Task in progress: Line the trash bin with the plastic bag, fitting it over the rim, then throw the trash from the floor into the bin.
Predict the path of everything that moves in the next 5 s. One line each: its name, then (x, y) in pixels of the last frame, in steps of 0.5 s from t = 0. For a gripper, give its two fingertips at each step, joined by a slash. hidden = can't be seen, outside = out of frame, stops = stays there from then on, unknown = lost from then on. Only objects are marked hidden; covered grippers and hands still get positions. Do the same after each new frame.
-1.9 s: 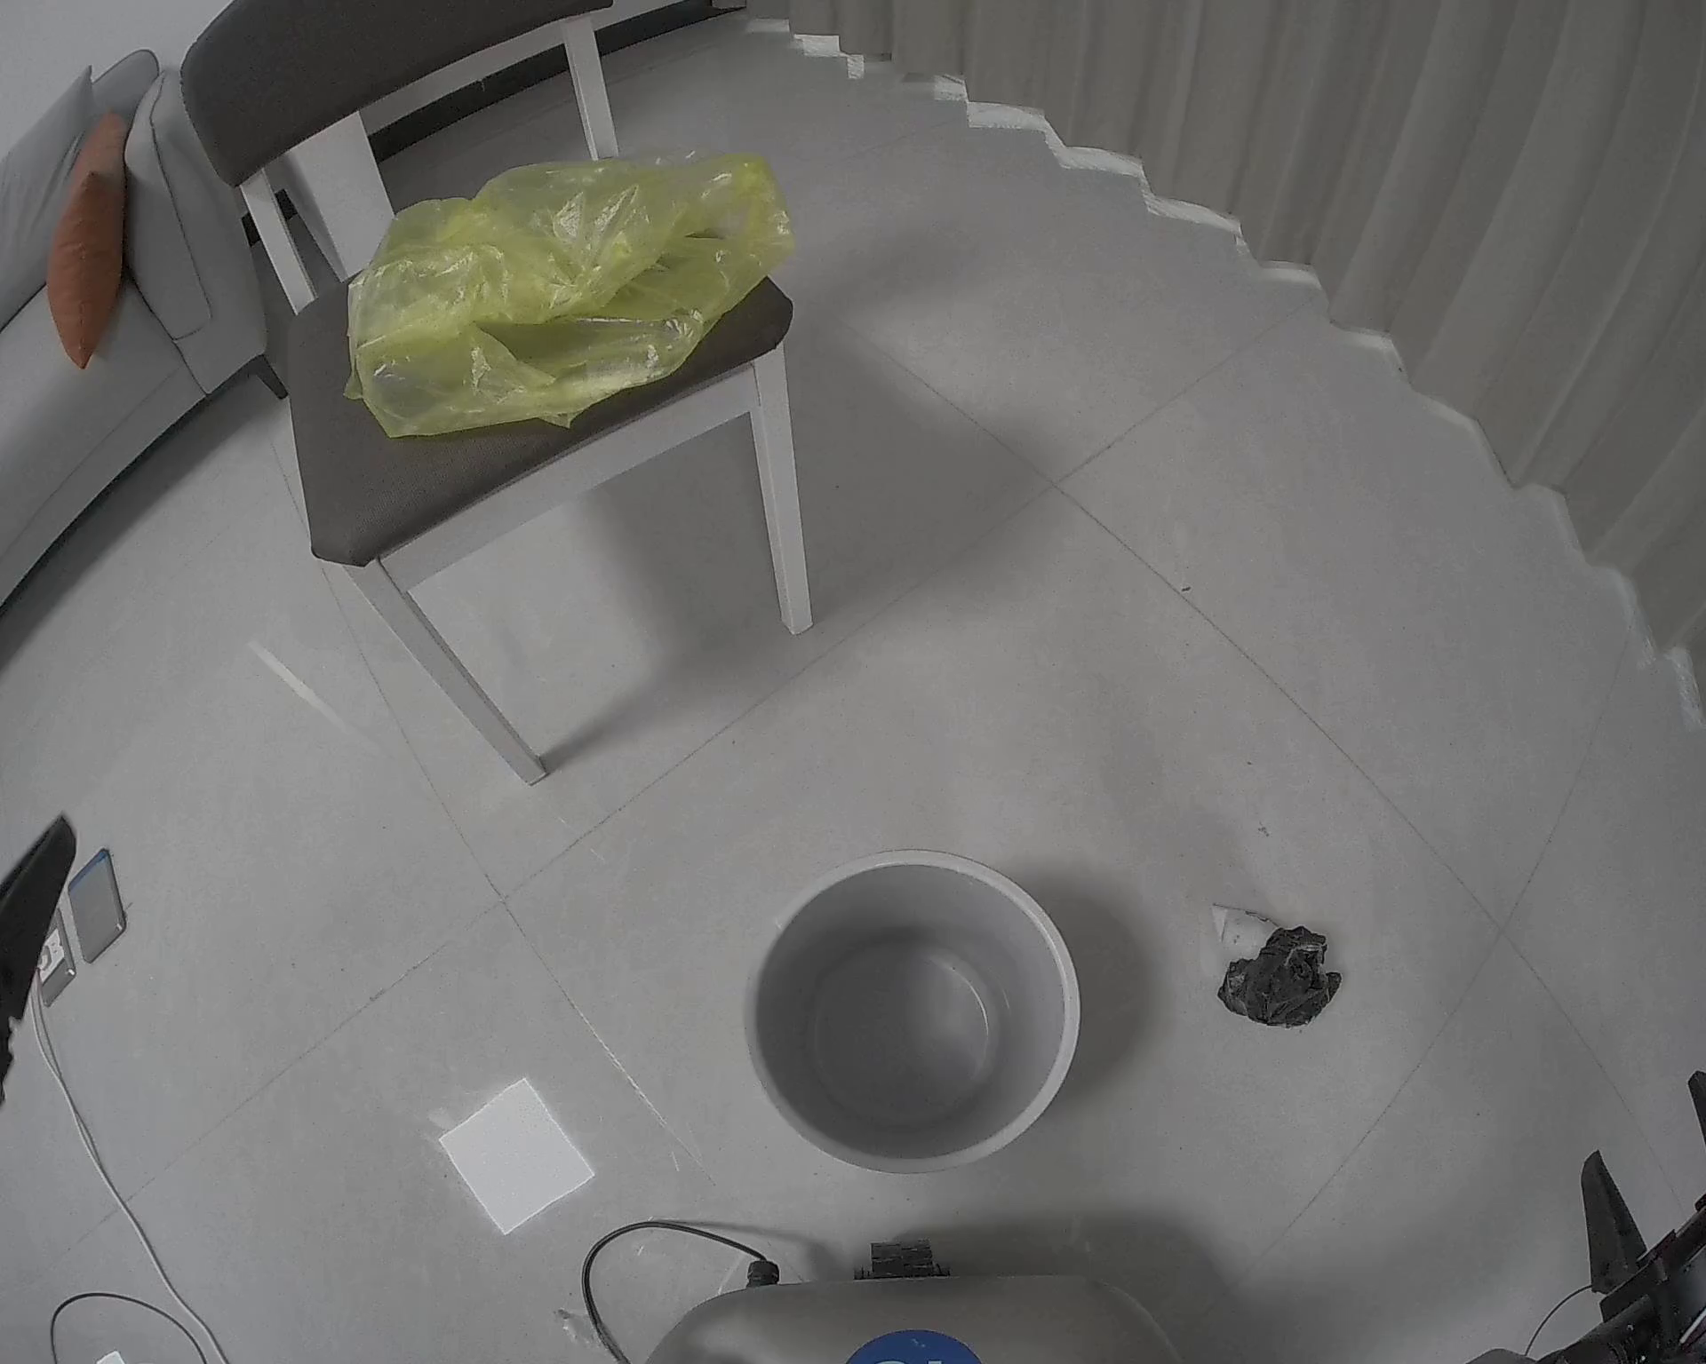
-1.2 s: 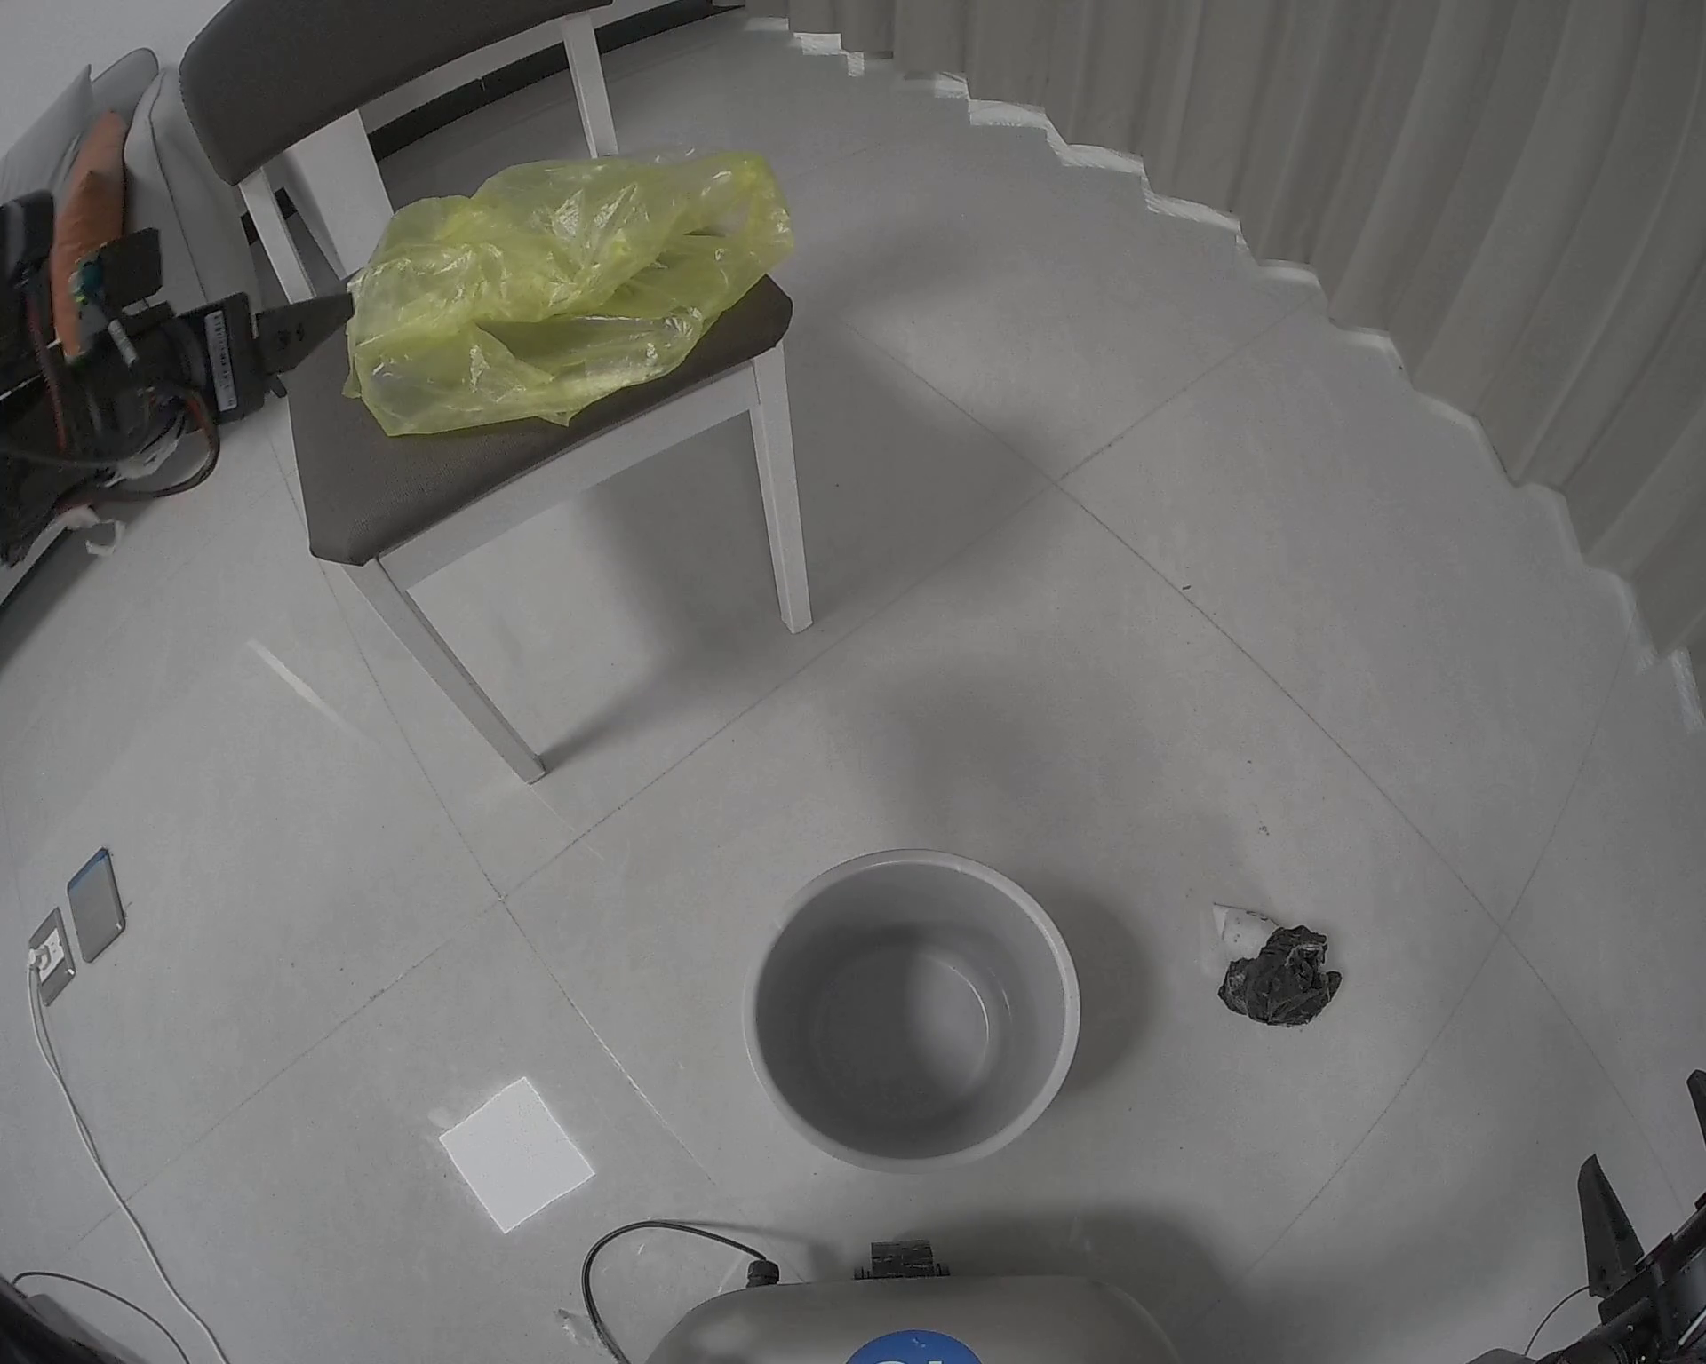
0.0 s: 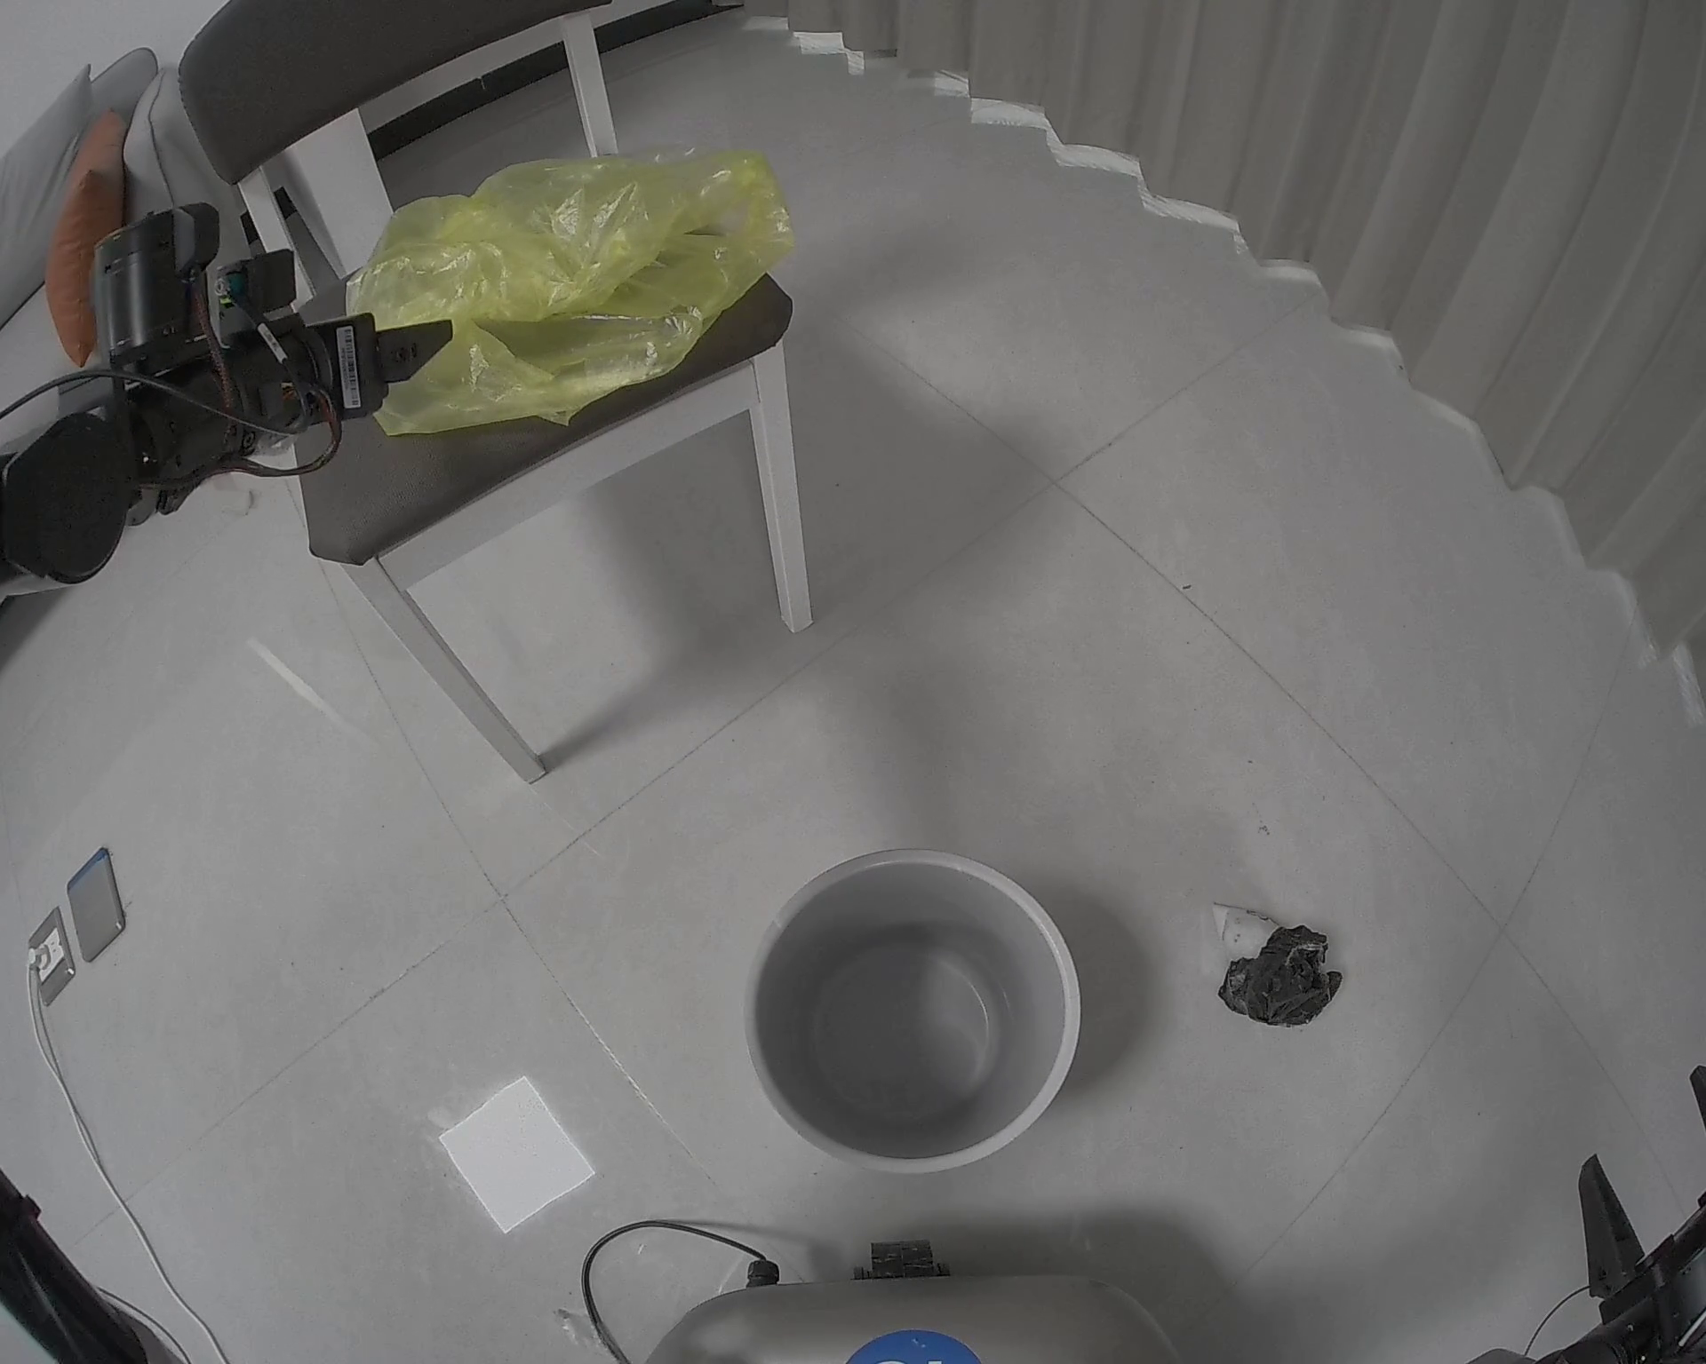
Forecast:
yellow plastic bag: (554, 290) (554, 290) (554, 317) (549, 325) (550, 322) (552, 320) (546, 314) (550, 306) (633, 282) (695, 427) (715, 511)
robot's left gripper: (318, 356)/(440, 339) (300, 334)/(423, 310) (302, 332)/(425, 313) (295, 357)/(417, 354) (334, 363)/(458, 368) (332, 375)/(451, 381) (328, 380)/(425, 380) (387, 352)/(393, 351) (530, 197)/(538, 198) (466, 275)/(471, 283) (462, 249)/(466, 262)
robot's right gripper: (1598, 1149)/(1697, 1069) (1676, 1094)/outside outside (1704, 1075)/outside (1702, 1077)/outside (1703, 1077)/outside (1703, 1077)/outside outside outside (1676, 454)/(1702, 438) (1431, 483)/(1499, 460)

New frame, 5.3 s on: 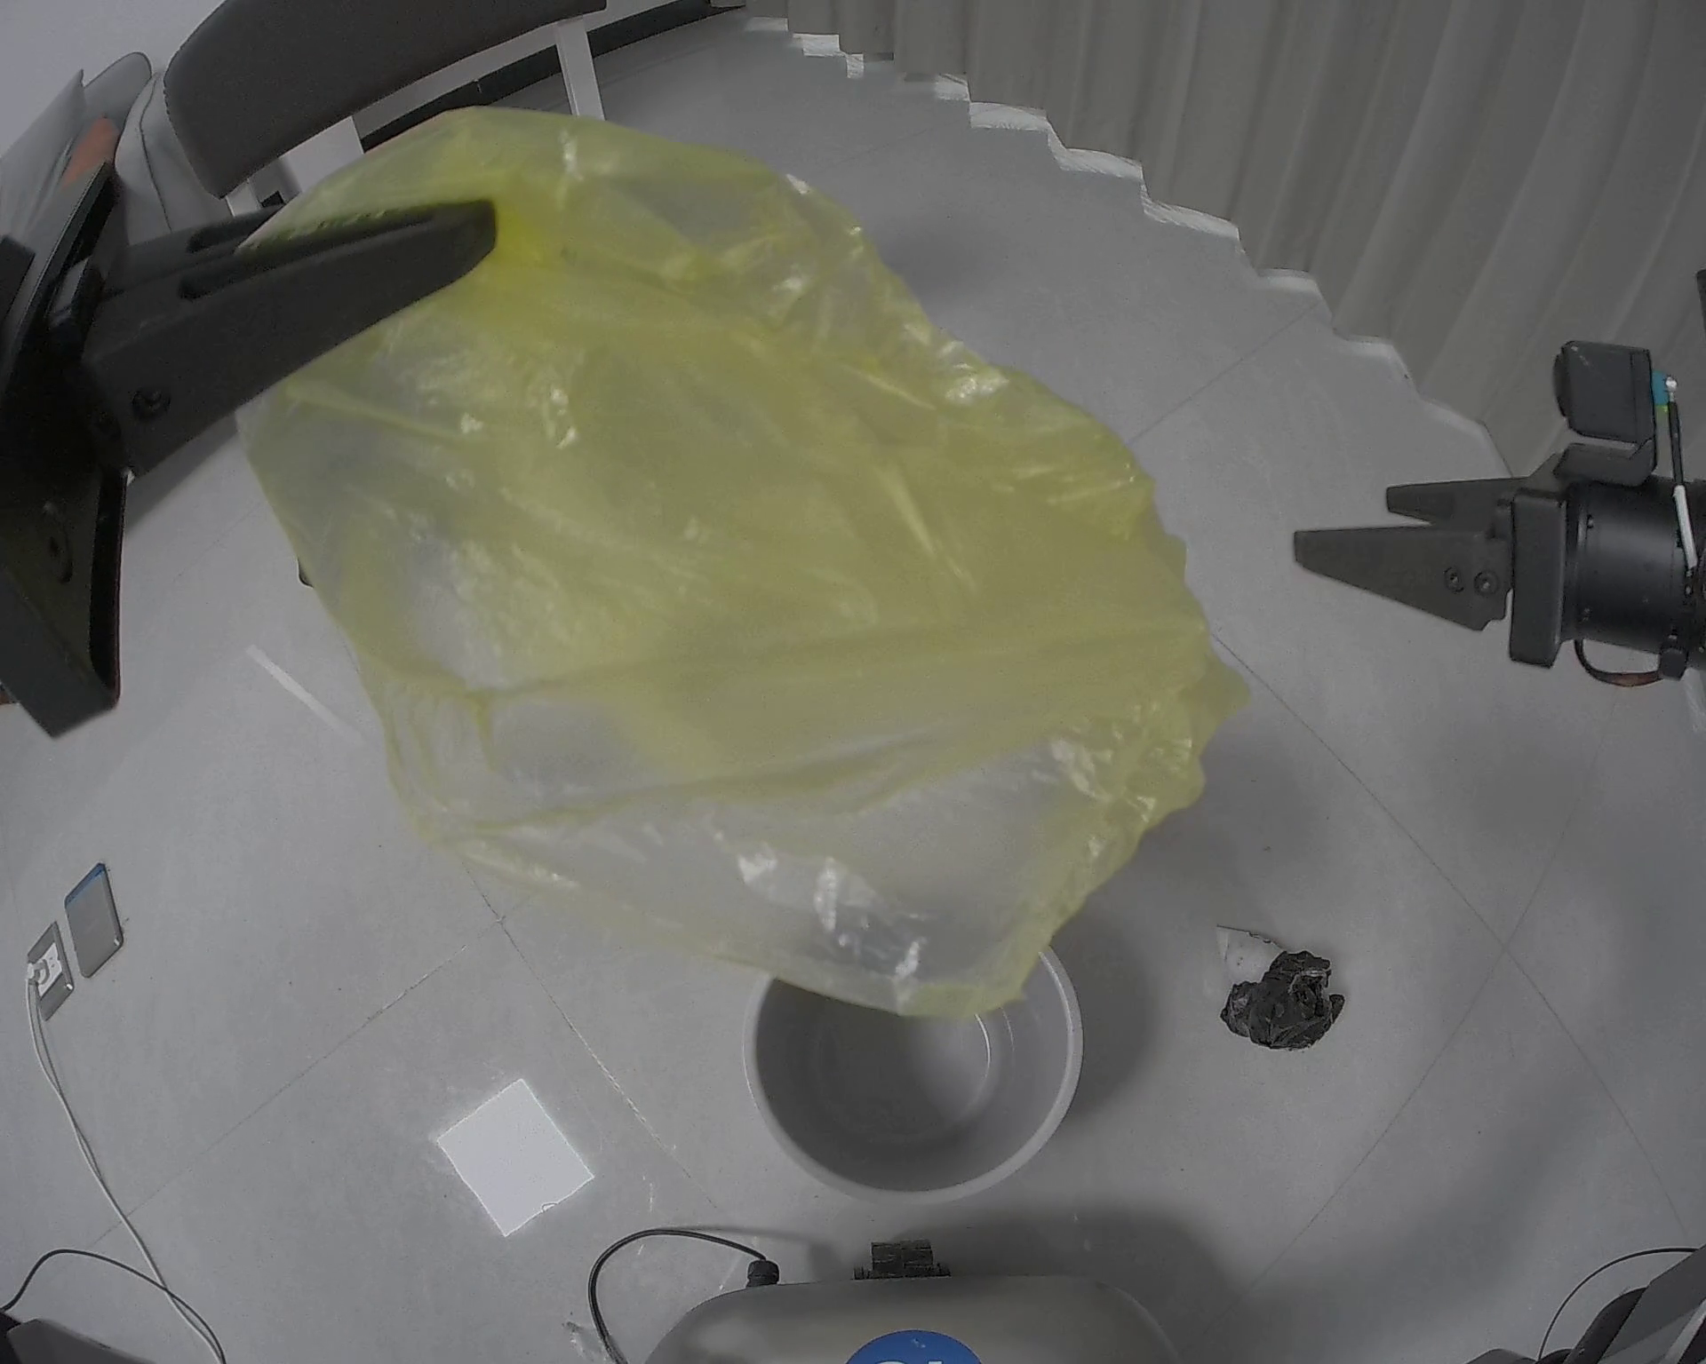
yellow plastic bag: (728, 562) (696, 490) (701, 501) (683, 464) (688, 501) (675, 521) (657, 525) (640, 520) (616, 520) (597, 573) (604, 576)
robot's left gripper: (442, 248)/(445, 262) (417, 213)/(420, 226) (410, 216)/(412, 229) (376, 210)/(377, 224) (389, 220)/(391, 234) (356, 239)/(357, 255) (355, 236)/(356, 250) (337, 226)/(337, 240) (336, 228)/(337, 242) (344, 233)/(345, 247) (332, 190)/(333, 202)
robot's right gripper: (1310, 521)/(1398, 488) (1167, 609)/(1279, 551) (1254, 477)/(1355, 447) (1123, 484)/(1238, 452) (1178, 382)/(1288, 367) (1048, 397)/(1166, 375) (1089, 514)/(1202, 472) (1059, 545)/(1174, 495) (973, 531)/(1095, 484) (920, 678)/(1044, 603) (885, 699)/(1016, 632)

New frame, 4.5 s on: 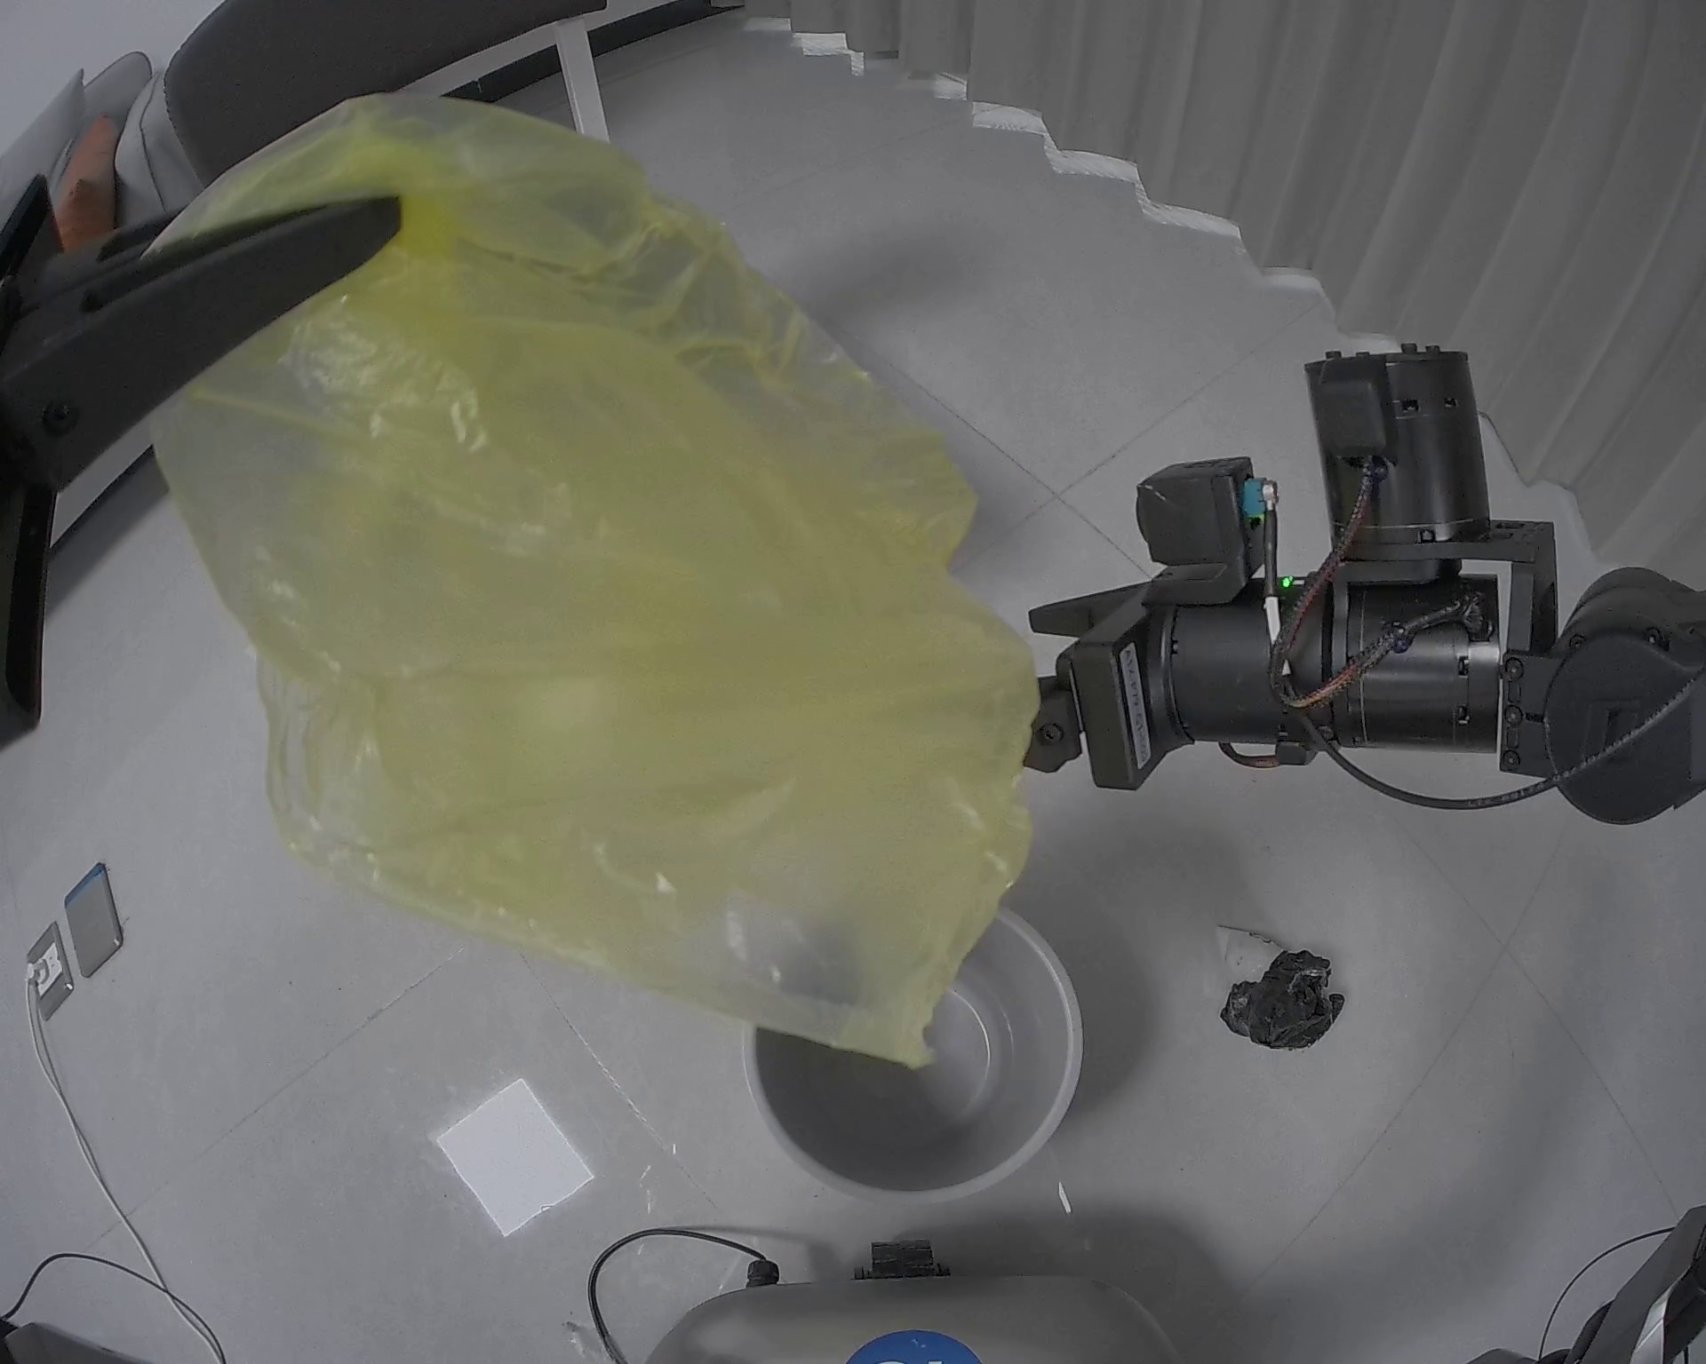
yellow plastic bag: (597, 573) (604, 576) (618, 572) (637, 559) (629, 562) (605, 567) (591, 560) (627, 611) (722, 739) (821, 886) (852, 954)
robot's left gripper: (344, 233)/(345, 247) (332, 190)/(333, 202) (325, 187)/(325, 200) (325, 193)/(326, 206) (338, 191)/(339, 203) (324, 195)/(325, 207) (323, 198)/(324, 210) (329, 216)/(330, 228) (421, 504)/(427, 510) (478, 816)/(485, 820) (573, 922)/(581, 926)
robot's right gripper: (920, 678)/(1044, 603) (885, 699)/(1016, 632) (971, 753)/(1088, 679) (1016, 729)/(1130, 651) (1055, 804)/(1161, 701) (1007, 788)/(1117, 690) (965, 742)/(1081, 654) (1003, 729)/(1022, 714) (1084, 785)/(1089, 781) (1195, 852)/(1199, 848) (1176, 916)/(1180, 912)

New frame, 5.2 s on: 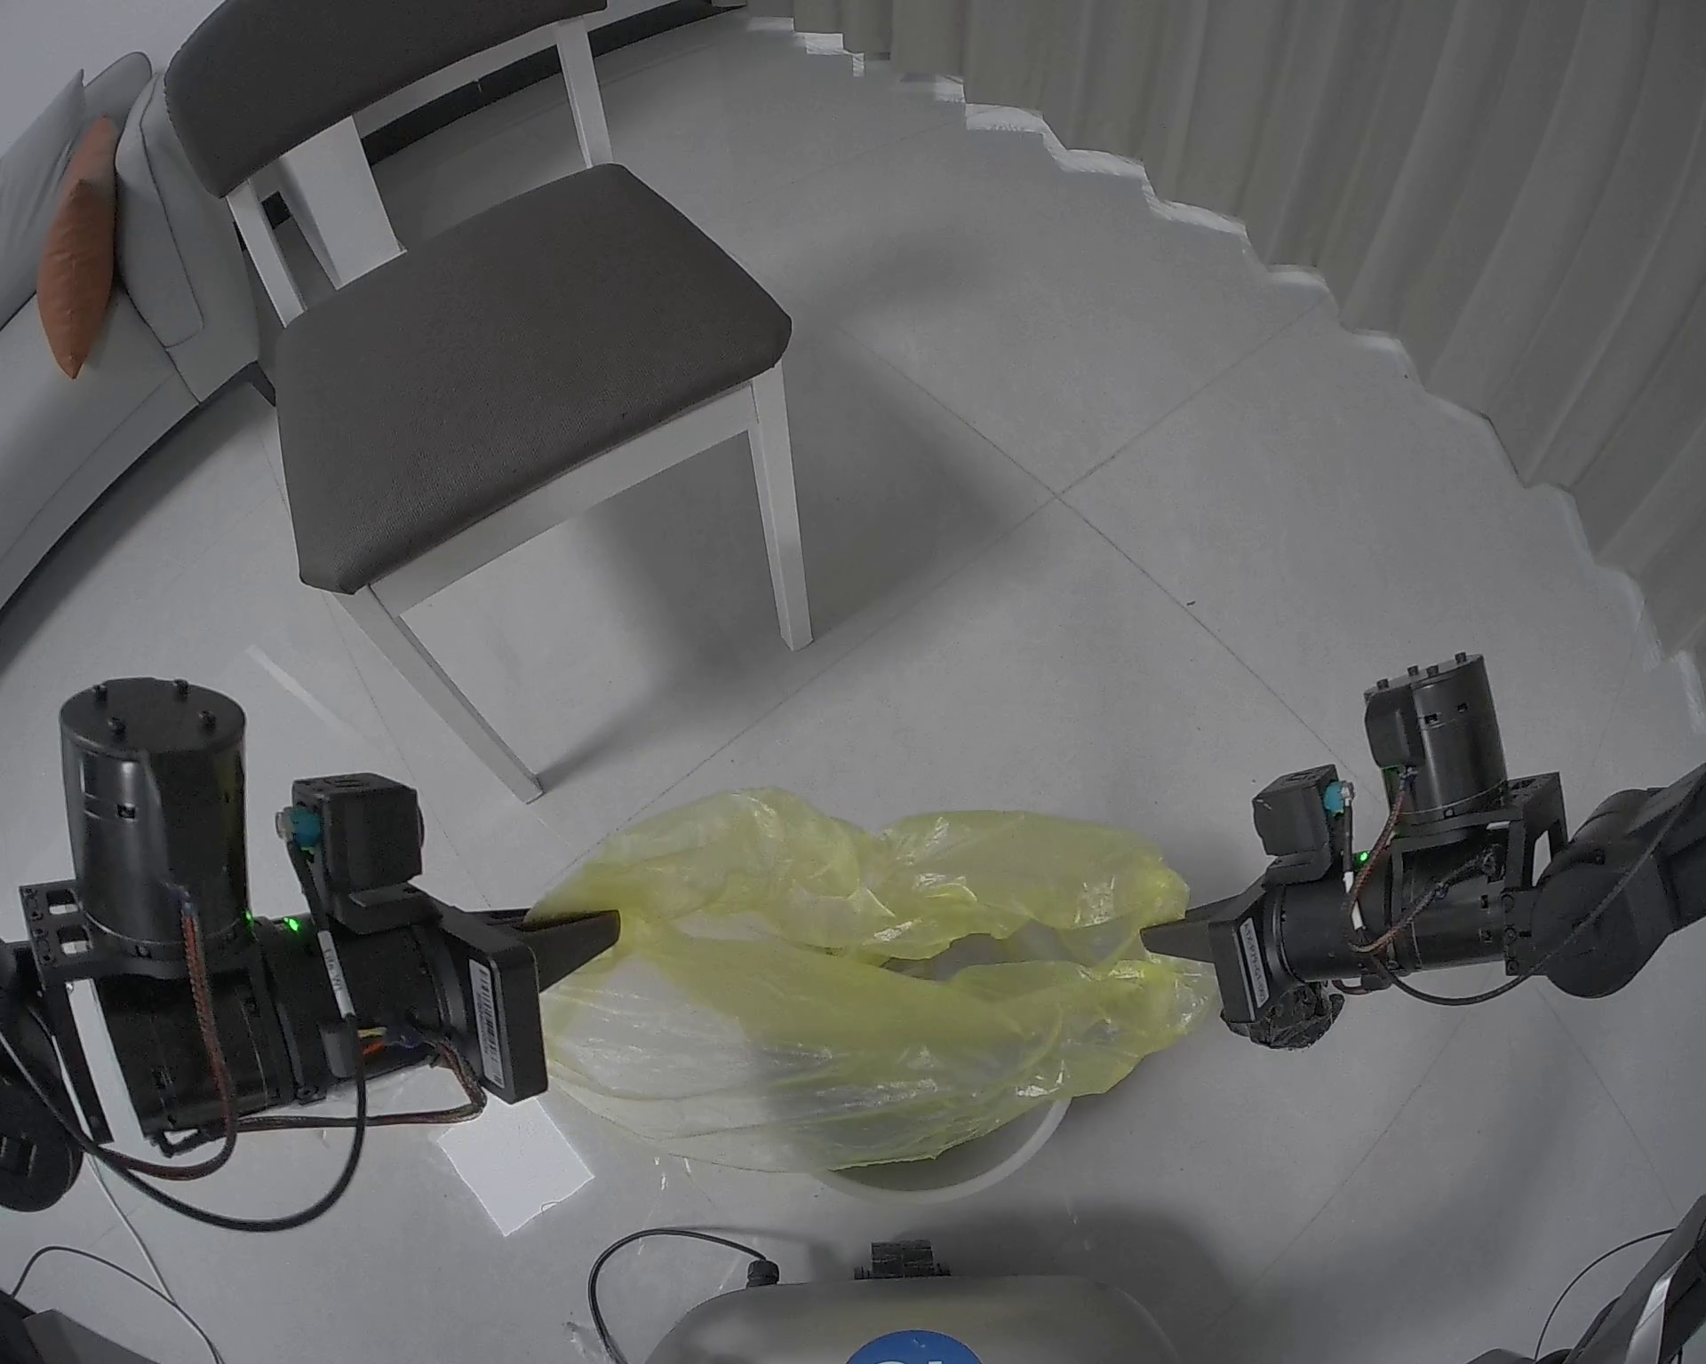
yellow plastic bag: (861, 978) (914, 991) (922, 1071) (926, 1111) (928, 1079) (917, 1015) (912, 994) (914, 1034) (922, 1020) (917, 1018) (902, 1020)
robot's left gripper: (601, 944)/(609, 947) (705, 979)/(713, 982) (702, 1087)/(710, 1091) (705, 1162)/(713, 1167) (733, 1086)/(740, 1089) (709, 1024)/(716, 1026) (710, 1011)/(718, 1013) (743, 1062)/(749, 1064) (754, 1006)/(761, 1007) (733, 1000)/(755, 1003) (668, 977)/(798, 994)
robot's right gripper: (1155, 920)/(1160, 917) (1151, 959)/(1155, 957) (1152, 1009)/(1157, 1006) (1146, 1058)/(1151, 1055) (1125, 1013)/(1129, 1011) (1130, 957)/(1134, 955) (1126, 932)/(1130, 929) (1095, 979)/(1166, 937) (1134, 964)/(1217, 913) (1144, 962)/(1227, 909) (1147, 952)/(1230, 900)

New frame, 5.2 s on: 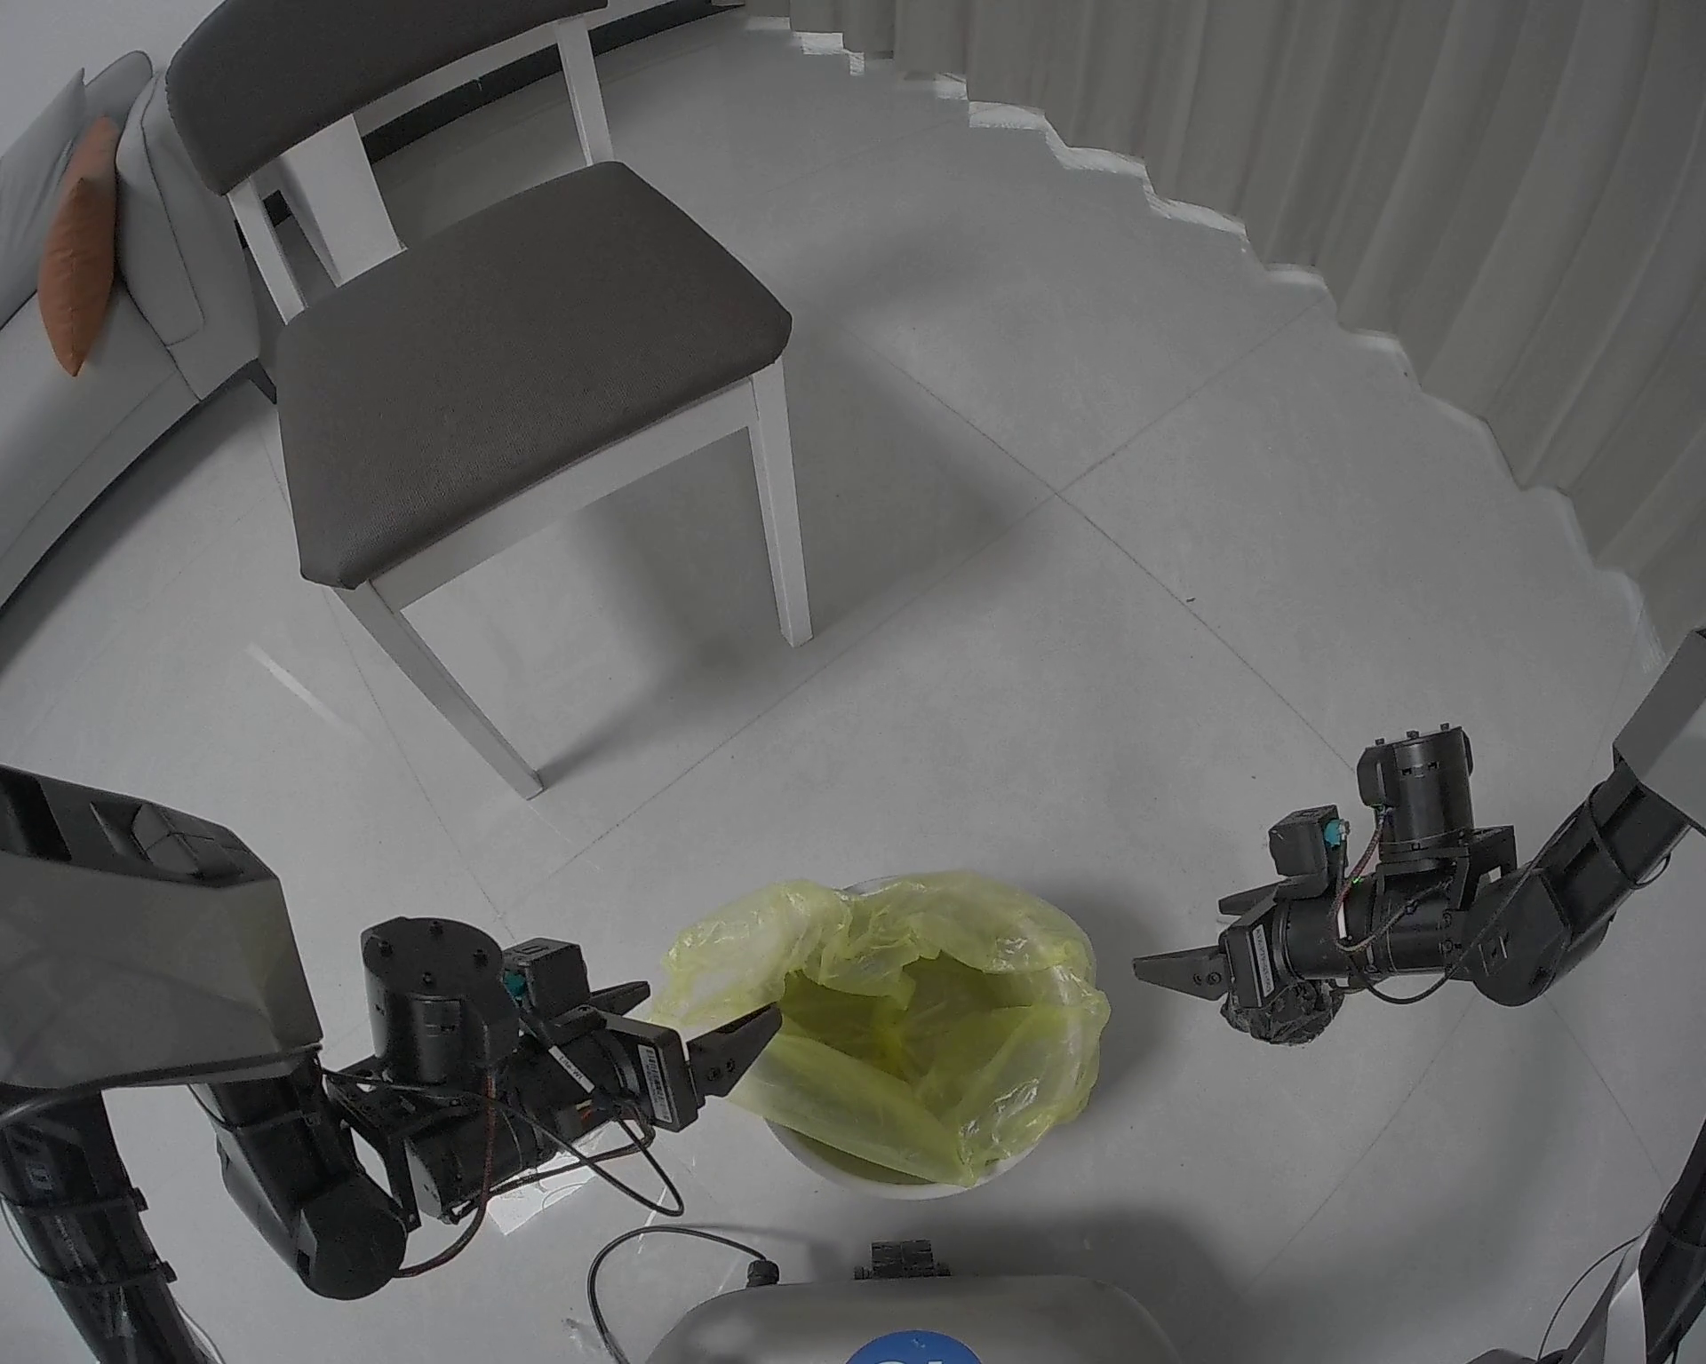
yellow plastic bag: (896, 1020) (885, 963) (885, 948) (885, 948) (885, 948) (885, 948) (887, 947) (890, 946) (893, 955) (896, 967) (896, 978)
robot's left gripper: (649, 1002)/(775, 1030) (624, 1015)/(752, 1052) (664, 1027)/(795, 1099) (808, 884)/(915, 1044) (834, 938)/(910, 1095) (829, 974)/(897, 1109) (848, 984)/(912, 1110) (839, 995)/(895, 1099) (877, 1049)/(880, 1055) (923, 1124)/(927, 1130) (921, 1144)/(925, 1150)
robot's right gripper: (1146, 950)/(1230, 898) (1147, 942)/(1231, 888) (1161, 920)/(1246, 861) (1254, 848)/(1339, 797) (1321, 858)/(1387, 806) (1332, 848)/(1395, 796) (1336, 845)/(1398, 795) stops

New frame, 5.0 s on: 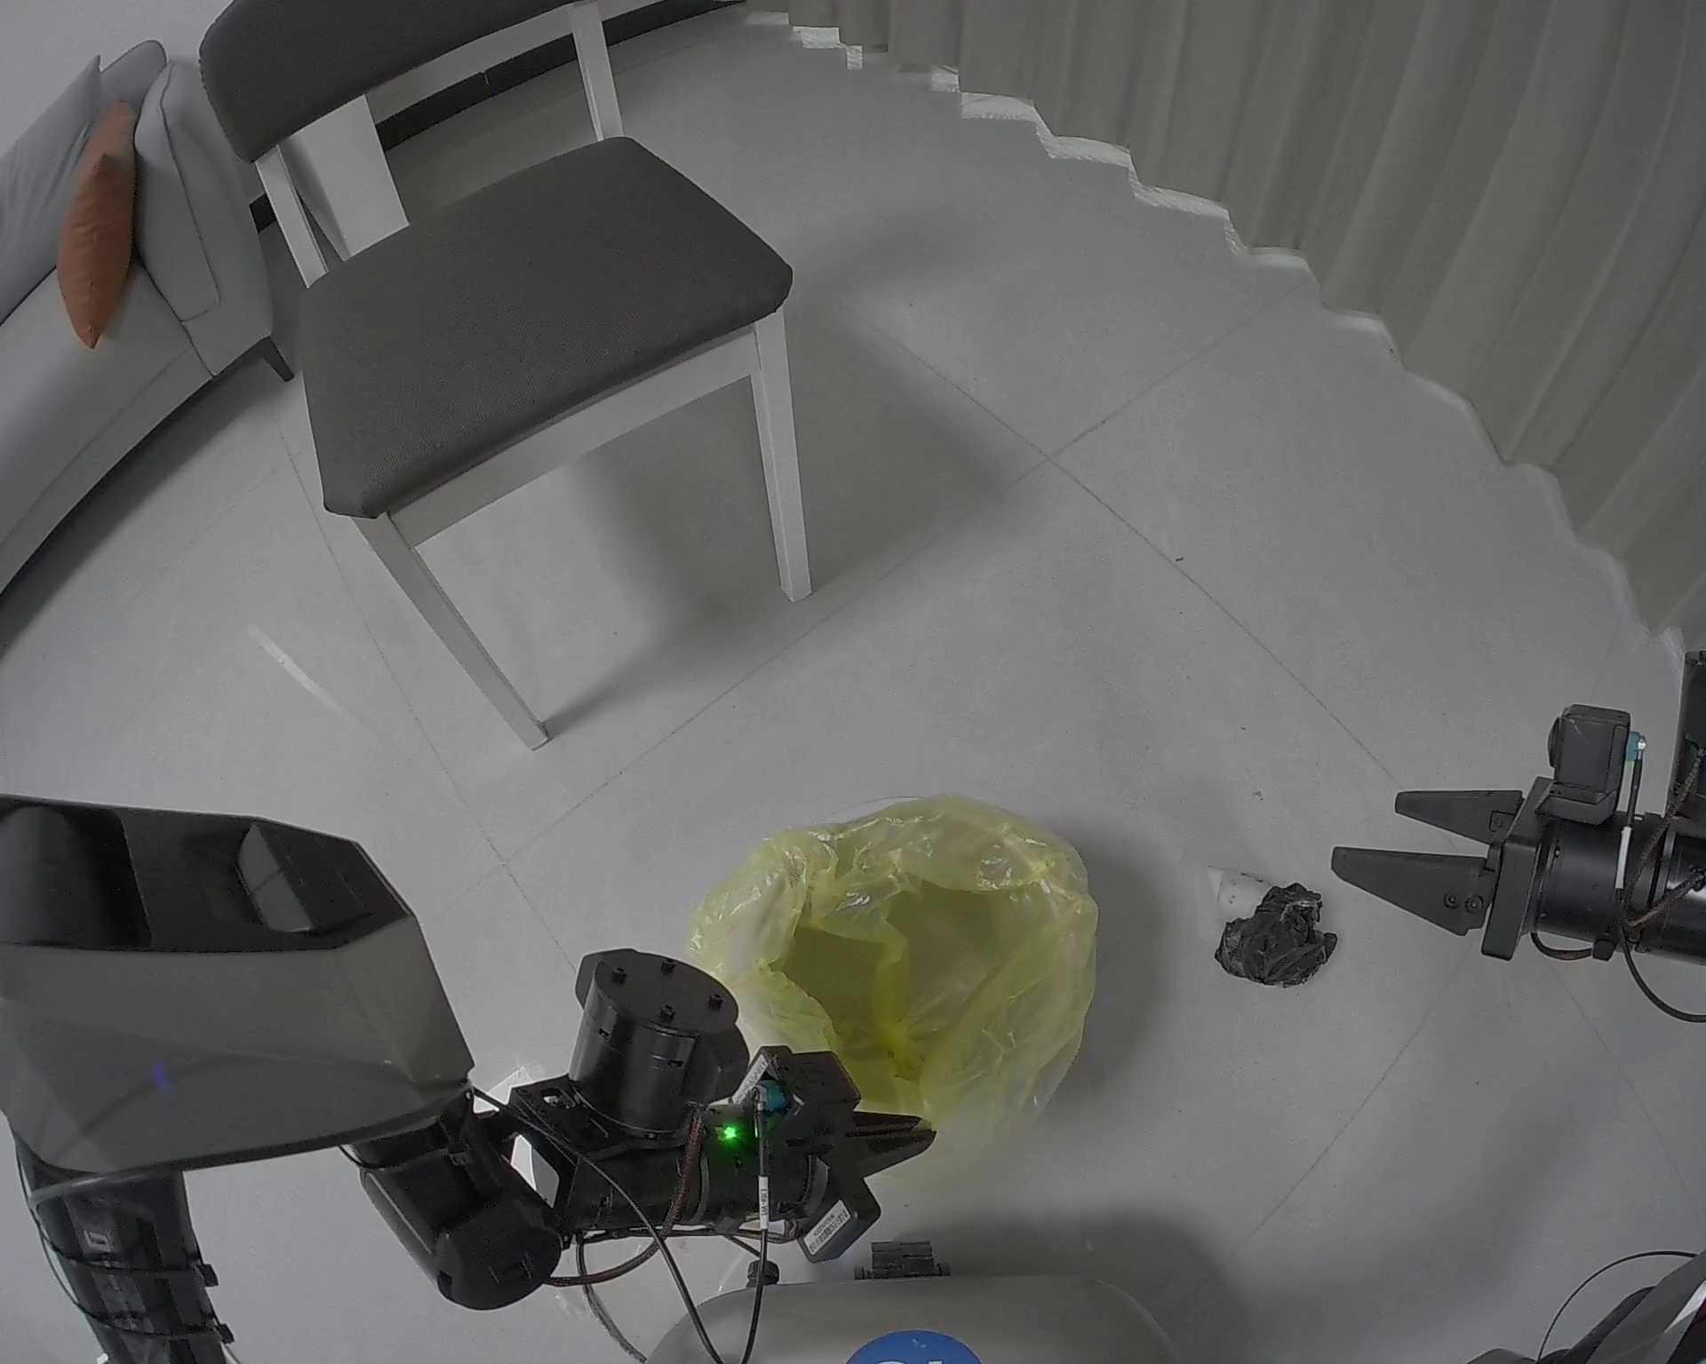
yellow plastic bag: (896, 978) (893, 972) (893, 971) (893, 970) (893, 970) (893, 970) (893, 970) (891, 957) (889, 940) (891, 923) (906, 903)
robot's left gripper: (921, 1144)/(925, 1150) (912, 1143)/(915, 1149) (877, 1106)/(943, 1201) (841, 1046)/(932, 1164) (788, 866)/(898, 966) (728, 842)/(835, 926) (722, 846)/(815, 916) (764, 875)/(769, 879) (725, 811)/(730, 815) (717, 752)/(722, 755) (745, 701)/(751, 704)

